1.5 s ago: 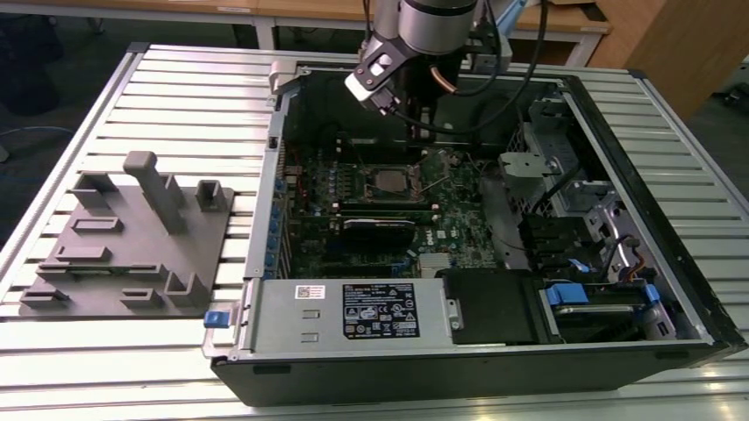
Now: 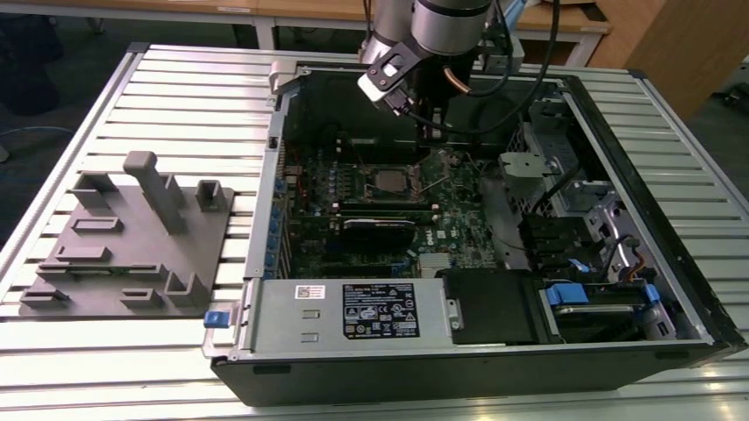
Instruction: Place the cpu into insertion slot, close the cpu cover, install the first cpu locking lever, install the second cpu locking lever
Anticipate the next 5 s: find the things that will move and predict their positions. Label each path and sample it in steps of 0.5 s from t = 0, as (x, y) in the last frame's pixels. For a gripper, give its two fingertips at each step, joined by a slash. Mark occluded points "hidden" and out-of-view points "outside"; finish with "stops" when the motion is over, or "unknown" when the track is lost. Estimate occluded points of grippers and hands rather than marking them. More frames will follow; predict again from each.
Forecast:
gripper: (421, 155)/(421, 155) (423, 155)/(423, 155) (428, 156)/(428, 155) (432, 156)/(432, 155) (438, 156)/(438, 156) (444, 156)/(444, 156) (451, 156)/(451, 156) (455, 156)/(455, 155) stops

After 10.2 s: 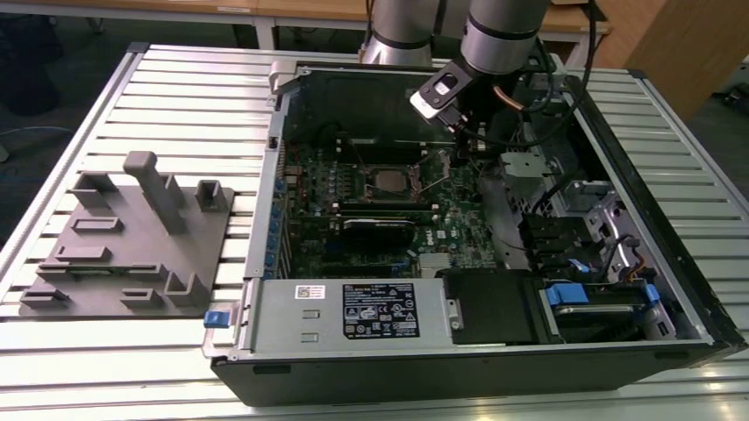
metal cpu socket cover: (433, 170) (432, 169) (429, 168) (425, 167) (421, 166) (417, 165) (405, 170) (391, 179) stops
gripper: (458, 166)/(458, 166) (455, 166)/(455, 165) (450, 166)/(450, 165) (443, 165)/(443, 165) (437, 165)/(437, 165) (431, 165)/(431, 165) (424, 165)/(424, 165) (422, 165)/(422, 165) (421, 165)/(421, 165) (412, 166)/(412, 166) (404, 167)/(404, 167)

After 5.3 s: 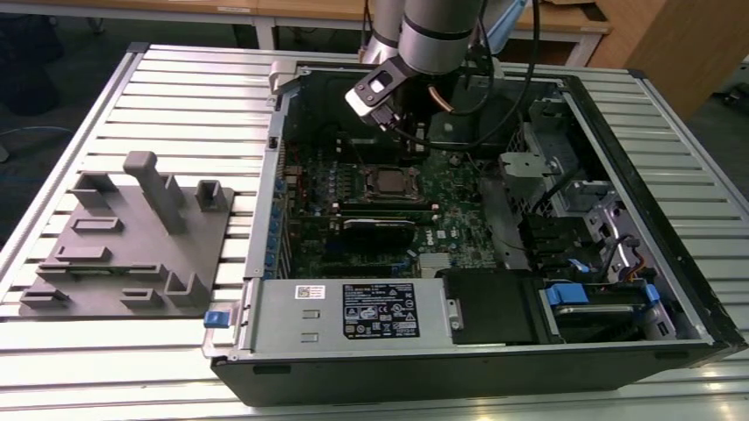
gripper: (404, 167)/(404, 167) (402, 168)/(402, 168) (398, 170)/(398, 169) (394, 170)/(394, 170) (390, 173)/(390, 172) stops

